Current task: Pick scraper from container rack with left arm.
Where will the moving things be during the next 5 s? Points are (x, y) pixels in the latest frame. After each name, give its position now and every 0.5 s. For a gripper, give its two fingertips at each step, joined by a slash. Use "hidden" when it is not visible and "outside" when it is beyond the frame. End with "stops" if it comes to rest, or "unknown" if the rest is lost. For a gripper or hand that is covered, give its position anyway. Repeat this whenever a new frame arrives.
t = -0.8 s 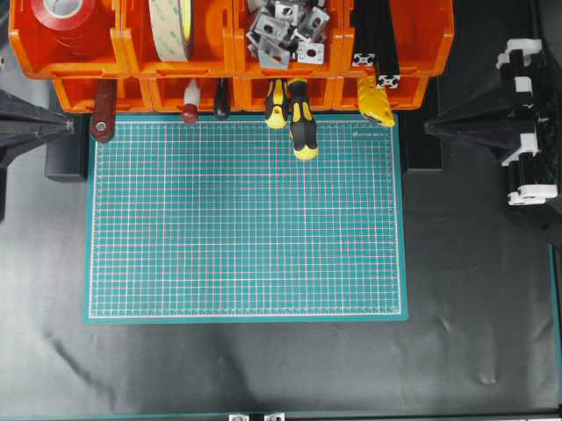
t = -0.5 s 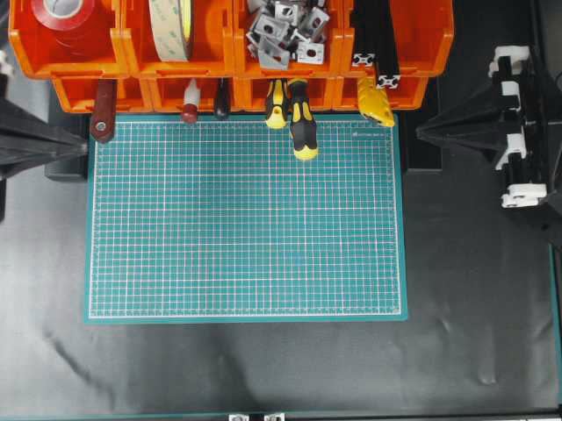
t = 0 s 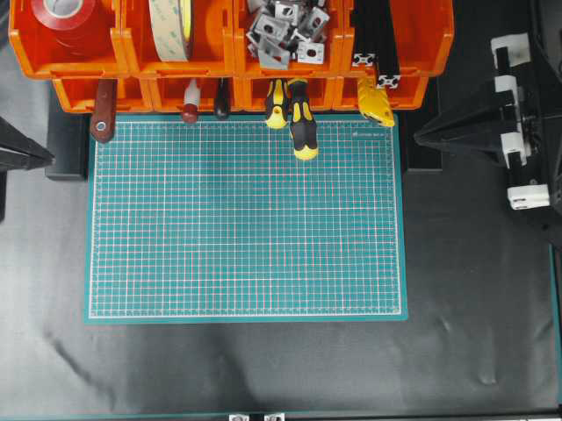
scraper with wooden handle: (106, 72) (106, 72) (106, 72) (106, 72) (106, 72) (106, 72) (106, 72) (108, 72) (107, 70) (105, 79) (115, 189)
robot's left gripper: (53, 150)/(51, 157) (37, 109)/(36, 116) (42, 155)/(43, 162) (76, 155)/(78, 162) (78, 108)/(98, 174) (97, 96)/(115, 162) (101, 94)/(116, 156) (110, 114)/(115, 141) (110, 109)/(116, 135) (80, 122)/(87, 143) (72, 230)/(75, 252)
robot's right gripper: (418, 143)/(417, 133) (420, 144)/(419, 134) (419, 135)/(419, 126) (418, 134)/(417, 124) (417, 128)/(417, 118) (417, 125)/(417, 116) (416, 127)/(416, 117) (415, 126)/(415, 116) (416, 125)/(416, 115) (420, 122)/(419, 112) (426, 118)/(426, 108)

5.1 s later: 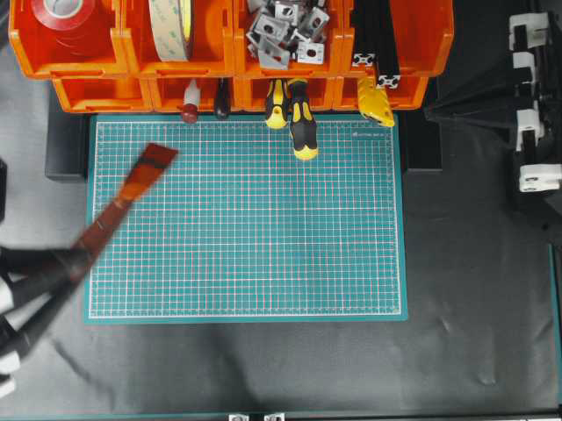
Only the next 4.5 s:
scraper with wooden handle: (117, 208) (188, 247) (232, 213) (259, 187) (264, 183) (265, 190) (256, 208) (248, 224) stops
robot's left gripper: (81, 251)/(82, 271) (156, 295)/(150, 309) (222, 241)/(215, 256) (248, 206)/(241, 222) (250, 203)/(243, 219) (258, 187)/(237, 234) (253, 186)/(230, 238) (234, 184)/(212, 239) (198, 185)/(185, 250) unknown
robot's right gripper: (428, 117)/(428, 107) (431, 118)/(431, 109) (433, 114)/(434, 105) (435, 114)/(436, 105) (435, 114)/(436, 105) (437, 114)/(437, 105) (440, 114)/(440, 106) (442, 113)/(442, 104) (444, 112)/(444, 103) unknown

